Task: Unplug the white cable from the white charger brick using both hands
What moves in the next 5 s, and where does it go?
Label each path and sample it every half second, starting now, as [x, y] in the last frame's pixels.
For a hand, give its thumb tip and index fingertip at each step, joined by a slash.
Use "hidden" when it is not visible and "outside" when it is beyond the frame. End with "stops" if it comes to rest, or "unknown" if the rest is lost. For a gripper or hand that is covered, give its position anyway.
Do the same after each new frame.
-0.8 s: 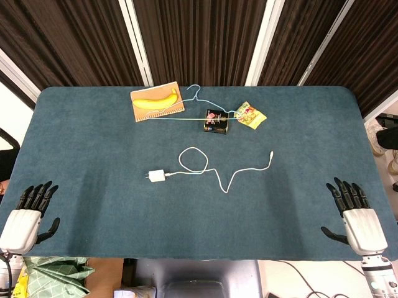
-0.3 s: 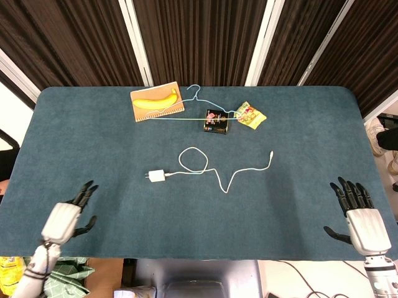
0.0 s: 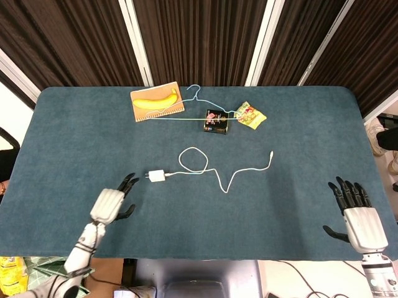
white charger brick: [156, 176] [156, 176] [157, 176] [159, 175] [166, 188] [164, 193] stops
white cable: [215, 169] [215, 169] [215, 169] [216, 169] [219, 174] [219, 179] stops
left robot hand: [134, 205]/[139, 178] [149, 192]/[153, 170] [157, 184]/[160, 168] [160, 181]/[160, 168] [167, 194]/[167, 181] [165, 198]/[165, 186] [160, 198]/[161, 185] [160, 199]/[162, 186] stops
right robot hand: [323, 226]/[328, 183] [324, 226]/[329, 183] [324, 228]/[329, 183] [324, 229]/[328, 184] [288, 227]/[286, 187] [218, 221]/[216, 198] [185, 206]/[185, 191] [180, 197]/[181, 187] [173, 197]/[175, 190] stops

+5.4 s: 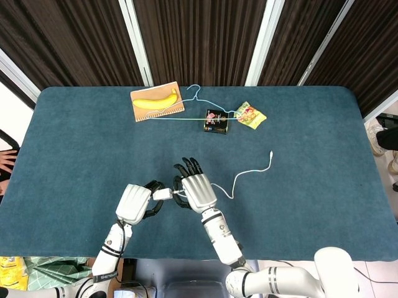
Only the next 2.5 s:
white charger brick: [162, 194] [157, 191] [147, 184] stops
white cable: [217, 181] [220, 180] [227, 179] [232, 176] [225, 181] [223, 183]
left robot hand: [162, 200]/[164, 187] [158, 196]/[159, 183] [148, 190]/[149, 177] [146, 191]/[151, 173] [131, 194]/[138, 166] [87, 215]/[90, 184]
right robot hand: [174, 195]/[176, 189] [193, 189]/[194, 183] [221, 183]/[221, 176] [233, 181]/[228, 161] [263, 196]/[257, 158] [310, 222]/[314, 179]

